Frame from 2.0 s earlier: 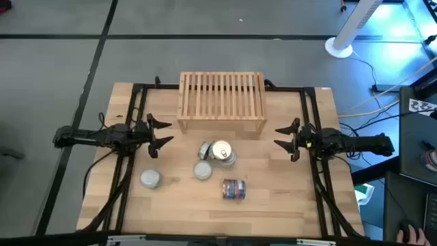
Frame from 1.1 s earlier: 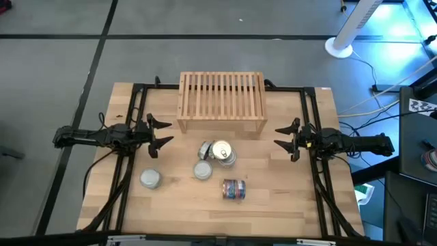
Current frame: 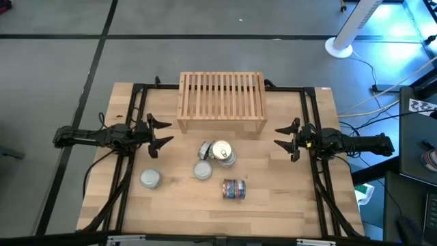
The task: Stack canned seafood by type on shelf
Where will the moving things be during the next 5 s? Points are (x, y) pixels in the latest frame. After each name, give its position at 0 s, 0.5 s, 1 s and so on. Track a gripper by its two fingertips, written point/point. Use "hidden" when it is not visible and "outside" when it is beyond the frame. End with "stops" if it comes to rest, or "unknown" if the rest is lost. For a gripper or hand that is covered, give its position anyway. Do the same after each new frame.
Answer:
robot's right gripper: (274, 141)/(274, 131) (274, 141)/(274, 131) (274, 141)/(274, 131) (274, 141)/(274, 131) (274, 144)/(274, 134) (278, 137)/(277, 128) (256, 138)/(259, 130) (238, 147)/(241, 142) (233, 150)/(238, 146) (229, 148)/(234, 145) (227, 150)/(232, 147)

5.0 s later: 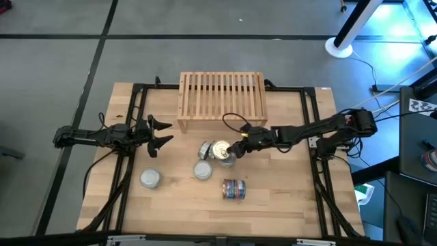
robot's left gripper: (173, 126)/(174, 137) (173, 126)/(174, 137) (173, 126)/(174, 137) (176, 126)/(177, 139) (192, 133)/(193, 147) (209, 146)/(207, 159) (216, 155)/(212, 164) (219, 154)/(215, 162) stops

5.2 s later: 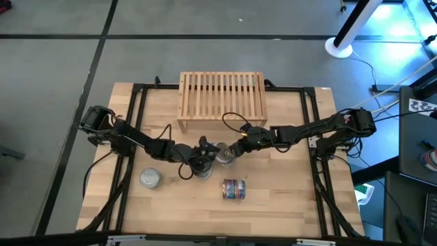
gold pull-tab can: (223, 152) (223, 154) (223, 154) (225, 153) (226, 143) (221, 123) (210, 97) (207, 92) (205, 96) (203, 100) (202, 104)
robot's left gripper: (220, 150)/(216, 158) (219, 152)/(217, 158) (220, 152)/(217, 158) (221, 151)/(218, 157) (222, 143)/(222, 151) (214, 120)/(216, 126) (205, 96)/(207, 102) (202, 93)/(206, 99) (200, 99)/(204, 105) (199, 103)/(202, 110) (199, 105)/(200, 111)
robot's right gripper: (231, 149)/(231, 149) (231, 149)/(231, 149) (230, 149)/(231, 149) (230, 148)/(232, 146) (237, 136)/(239, 134) (248, 122)/(250, 119) (245, 118)/(248, 114) (238, 101)/(241, 97) (230, 100)/(232, 95) (218, 101)/(219, 97) (213, 109)/(214, 104)

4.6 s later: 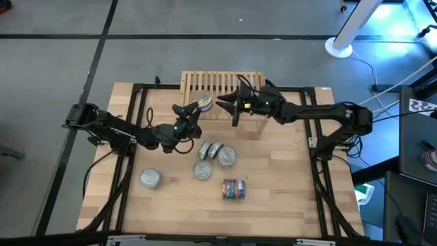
gold pull-tab can: (203, 101) (202, 104) (201, 107) (201, 108) (201, 108) (198, 108) stops
robot's left gripper: (198, 102)/(200, 108) (199, 105)/(200, 111) (198, 105)/(201, 113) (201, 106)/(203, 115) (202, 107)/(205, 116) (203, 108)/(206, 117) (206, 110)/(210, 120) (205, 124)/(212, 136) (201, 144)/(207, 155) (196, 150)/(202, 160) (197, 147)/(204, 155)
robot's right gripper: (216, 102)/(217, 98) (213, 109)/(214, 104) (210, 113)/(212, 108) (210, 113)/(212, 108) (207, 117)/(209, 113) (206, 112)/(208, 108) (209, 105)/(212, 101) (221, 104)/(223, 100) (234, 115)/(235, 110) (238, 119)/(240, 114) (239, 120)/(240, 115)

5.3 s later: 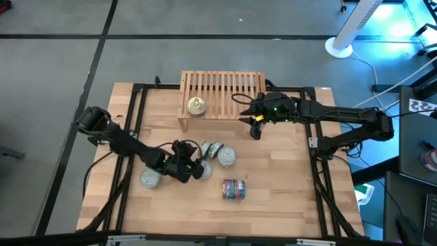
flat silver can with green label: (204, 150) (204, 150) (204, 150) (203, 149) (203, 148) (204, 147) (205, 147) (204, 144) (203, 141) (204, 137) (213, 132)
robot's left gripper: (198, 149)/(205, 157) (198, 149)/(205, 157) (199, 146)/(206, 154) (199, 146)/(206, 154) (200, 148)/(205, 153) (200, 149)/(204, 154) (200, 146)/(204, 151) (200, 143)/(204, 148) (200, 142)/(204, 147) (196, 134)/(200, 140) (204, 126)/(207, 129)

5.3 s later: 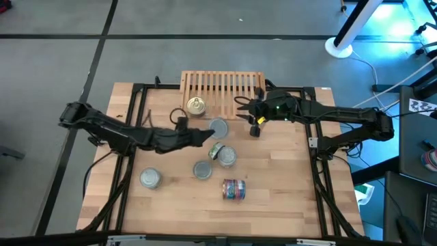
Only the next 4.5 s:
flat silver can with green label: (218, 128) (220, 123) (222, 118) (225, 113) (225, 112) (225, 111) (222, 112) (215, 112) (215, 109) (215, 107)
robot's left gripper: (213, 131)/(215, 131) (223, 127)/(224, 124) (222, 121)/(223, 118) (221, 117)/(222, 114) (221, 118)/(223, 115) (222, 119)/(224, 116) (222, 119)/(224, 116) (223, 123)/(226, 118) (223, 118)/(225, 112) (224, 117)/(225, 110)
robot's right gripper: (236, 115)/(237, 109) (237, 113)/(237, 107) (237, 129)/(236, 123) (232, 140)/(230, 135) (224, 129)/(223, 124) stops

